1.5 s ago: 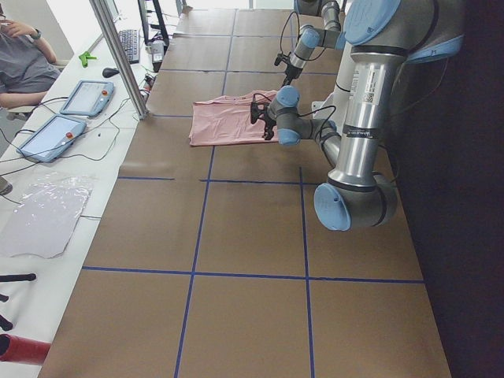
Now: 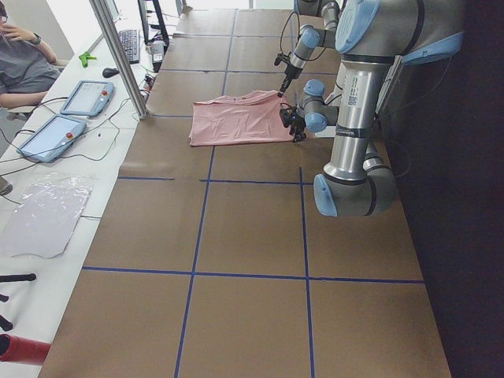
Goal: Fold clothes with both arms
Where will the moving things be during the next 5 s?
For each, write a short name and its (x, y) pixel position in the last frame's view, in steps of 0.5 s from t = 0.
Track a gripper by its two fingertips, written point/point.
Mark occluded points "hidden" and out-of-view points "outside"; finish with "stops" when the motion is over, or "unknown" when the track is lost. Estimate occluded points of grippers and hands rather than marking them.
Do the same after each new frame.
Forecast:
pink cloth: (240, 120) (240, 120) (240, 120) (244, 118) (252, 115) (256, 115) (252, 119) (249, 120) (246, 119) stops
robot's left gripper: (294, 142)/(291, 134) (296, 141)/(294, 134) (295, 139)/(295, 138) (295, 133)/(295, 133) (300, 112)/(300, 112) (300, 93)/(300, 93) (273, 106)/(273, 105) (251, 111)/(251, 111) (227, 121)/(227, 120) (199, 133)/(203, 124) (199, 131)/(205, 117)
robot's right gripper: (280, 97)/(280, 97) (279, 97)/(280, 97) (279, 97)/(280, 97) (279, 97)/(280, 96) (284, 84)/(284, 83) (291, 75)/(291, 75) (276, 84)/(276, 84) (255, 87)/(256, 86) (231, 96)/(232, 95) (207, 97)/(210, 90) (207, 94)/(210, 84)

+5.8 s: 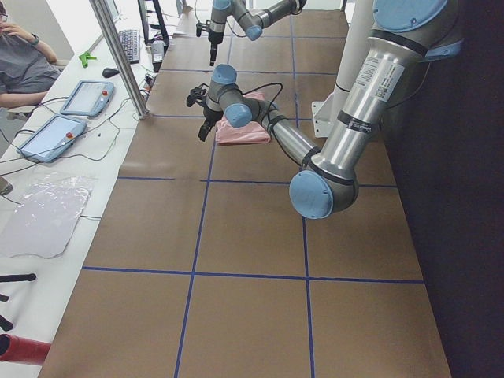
robot's left gripper: (202, 142)/(212, 128) (185, 170)/(200, 157) (184, 216)/(200, 197) (207, 261)/(217, 236) (224, 274)/(232, 246) (227, 275)/(235, 247) (228, 276)/(235, 248) stops
robot's right gripper: (213, 65)/(213, 57) (220, 39)/(218, 30) (236, 26)/(235, 18) (247, 15)/(248, 9) (253, 13)/(254, 7) (255, 9)/(256, 3) (259, 7)/(260, 1) stops

